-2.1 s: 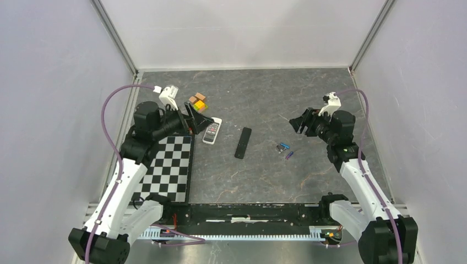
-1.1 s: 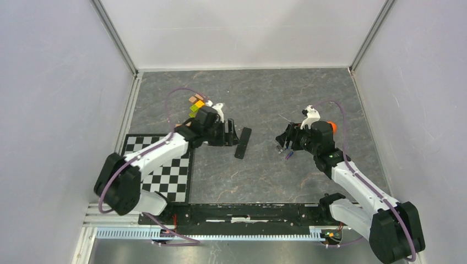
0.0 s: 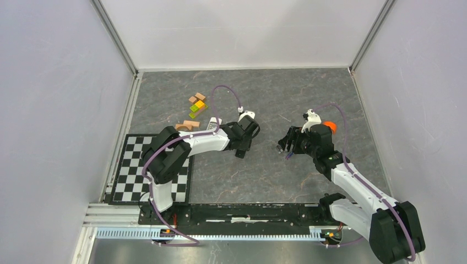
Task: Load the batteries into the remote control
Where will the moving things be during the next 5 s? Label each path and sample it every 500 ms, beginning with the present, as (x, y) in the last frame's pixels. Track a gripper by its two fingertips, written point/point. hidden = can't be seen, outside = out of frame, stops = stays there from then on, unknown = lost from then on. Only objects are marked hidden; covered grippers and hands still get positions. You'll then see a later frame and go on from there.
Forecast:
black remote control: (244, 143) (249, 146) (255, 150) (256, 148) (257, 144) (261, 137) (262, 133) (259, 133) (255, 128) (253, 132) (252, 136)
black battery cover: hidden hidden (259, 142) (261, 141) (263, 136) (269, 130) (273, 128) (269, 128) (267, 123) (265, 127) (265, 133)
robot's left gripper: (240, 144)/(246, 146) (248, 148)/(254, 150) (252, 150)/(257, 151) (254, 151)/(259, 151) (251, 143)/(259, 149) (254, 135)/(263, 149) (254, 135)/(255, 135) (251, 139)/(252, 140) (247, 135)/(247, 136) (246, 138)/(247, 139) (244, 144)/(244, 145)
robot's right gripper: (280, 141)/(291, 141) (272, 142)/(282, 143) (263, 143)/(270, 148) (260, 139)/(264, 144) (260, 134)/(260, 135) (265, 128)/(266, 129) (267, 126)/(268, 127) (273, 114)/(283, 121) (267, 130)/(274, 116) (261, 134)/(262, 120) (259, 133)/(259, 126)

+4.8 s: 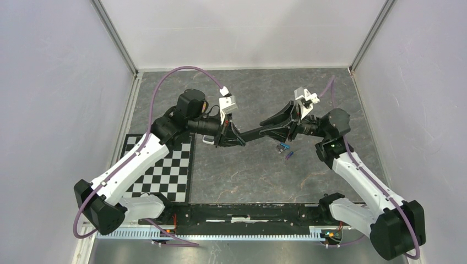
black remote control: (252, 135) (252, 138) (252, 138) (252, 131) (252, 116) (252, 102) (252, 103) (252, 107) (252, 111) (251, 111) (249, 109)
black battery cover: (264, 131) (266, 135) (266, 135) (266, 130) (266, 117) (266, 108) (265, 109) (264, 113) (263, 118) (263, 118) (260, 116)
robot's left gripper: (245, 142)/(245, 143) (244, 145)/(244, 146) (244, 146)/(244, 146) (241, 133)/(245, 148) (237, 110)/(248, 121) (250, 101)/(252, 103) (251, 98)/(251, 98) (253, 104)/(253, 104) (251, 105)/(251, 105) (251, 107)/(251, 107) (247, 103)/(247, 103)
robot's right gripper: (260, 130)/(260, 123) (259, 137)/(258, 128) (258, 140)/(256, 132) (256, 136)/(256, 134) (258, 117)/(258, 116) (257, 105)/(257, 105) (258, 106)/(258, 106) (259, 110)/(260, 109) (258, 113)/(259, 112) (259, 116)/(259, 115) (261, 111)/(262, 111)

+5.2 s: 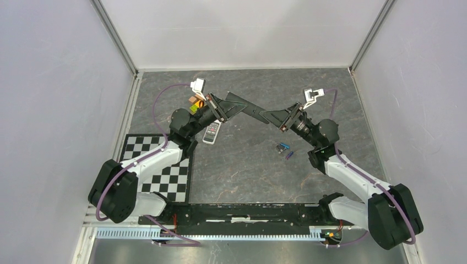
black remote control: (248, 108) (248, 109) (248, 110) (248, 111) (247, 112) (243, 116) (241, 125) (242, 128) (242, 129) (241, 130) (242, 133)
black battery cover: (260, 114) (261, 117) (264, 119) (265, 121) (266, 121) (268, 117) (280, 123) (283, 128) stops
robot's left gripper: (247, 103)/(247, 103) (247, 104)/(248, 104) (248, 105)/(248, 105) (247, 106)/(248, 106) (247, 107)/(247, 107) (242, 113)/(243, 113) (241, 122)/(241, 123) (243, 127)/(243, 127) (242, 125)/(243, 125) (242, 130)/(243, 131) (243, 136)/(244, 137)
robot's right gripper: (261, 111)/(262, 112) (261, 117)/(263, 118) (262, 122)/(264, 123) (264, 123)/(264, 123) (265, 124)/(265, 124) (269, 119)/(269, 119) (281, 124)/(281, 124) (286, 132)/(286, 132) (288, 125)/(296, 129) (258, 138)/(263, 123) (244, 150)/(245, 139)

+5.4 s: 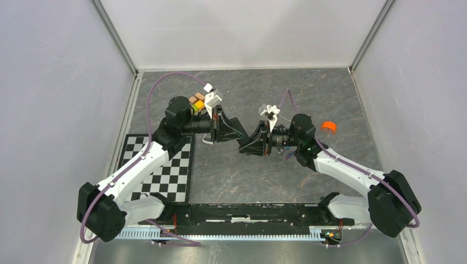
black remote control: (242, 135) (243, 131) (243, 128) (238, 126) (231, 126) (229, 129) (229, 130) (229, 130) (229, 130) (231, 130) (238, 128)
robot's left gripper: (244, 134)/(244, 135) (246, 123)/(247, 129) (249, 121)/(249, 124) (247, 121)/(248, 121) (233, 120)/(234, 120) (235, 124)/(235, 124) (235, 124)/(235, 125) (235, 124)/(235, 124) (235, 125)/(235, 125) (237, 125)/(237, 125) (245, 122)/(245, 122)
robot's right gripper: (239, 149)/(239, 147) (239, 142)/(239, 141) (238, 142)/(238, 141) (240, 142)/(243, 131) (271, 131)/(280, 130) (287, 145)/(295, 145) (290, 152)/(296, 153) (291, 153)/(293, 153) (291, 153)/(294, 154) (294, 154)/(294, 154) (285, 136)/(285, 136)

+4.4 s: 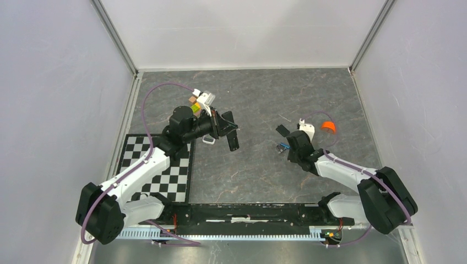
black remote control: (231, 131) (237, 128) (243, 125) (245, 122) (245, 120) (246, 121) (246, 121) (245, 121) stops
purple and blue battery: hidden hidden (264, 129) (255, 132) (252, 134) (252, 134) (251, 134) (251, 134) (249, 133) hidden (249, 133)
robot's left gripper: (236, 125)/(237, 125) (244, 122)/(244, 122) (248, 119)/(248, 118) (251, 114)/(251, 114) (251, 113)/(251, 112) (251, 112)/(251, 112) (250, 112)/(251, 112) (250, 112)/(250, 112) (248, 113)/(248, 113) stops
robot's right gripper: (293, 154)/(293, 154) (288, 138)/(288, 138) (263, 123)/(263, 123) (252, 129)/(252, 129) (251, 129)/(251, 129) (252, 130)/(252, 130) (250, 130)/(250, 130) (250, 130)/(250, 130) (248, 130)/(248, 130) (246, 130)/(247, 129) (244, 131)/(249, 128)

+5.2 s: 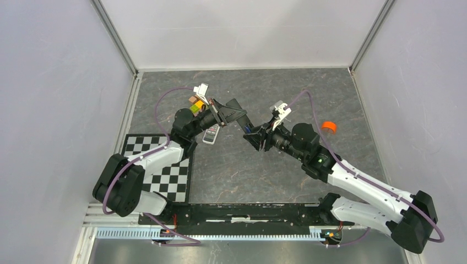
black remote control: (242, 120) (240, 118) (238, 118) (238, 119) (237, 119) (235, 119) (231, 123) (227, 127) (229, 129) stops
purple and blue battery: (249, 133) (248, 132) (246, 132) (245, 133) (245, 134) (242, 134) (237, 137) (233, 140) (234, 142) stops
robot's left gripper: (246, 112)/(246, 111) (245, 110)/(245, 110) (243, 109)/(243, 109) (243, 111)/(243, 111) (243, 111)/(243, 111) (242, 110)/(242, 111) (237, 115)/(237, 115) (230, 120)/(230, 120) (234, 122)/(234, 122) stops
robot's right gripper: (245, 133)/(251, 128) (251, 130)/(260, 124) (252, 127)/(264, 122) (245, 131)/(250, 127) (245, 130)/(247, 128) (243, 129)/(246, 128) (249, 132)/(258, 125) (275, 134)/(284, 134) (277, 140)/(281, 139) (276, 146)/(280, 144) (277, 145)/(277, 145)

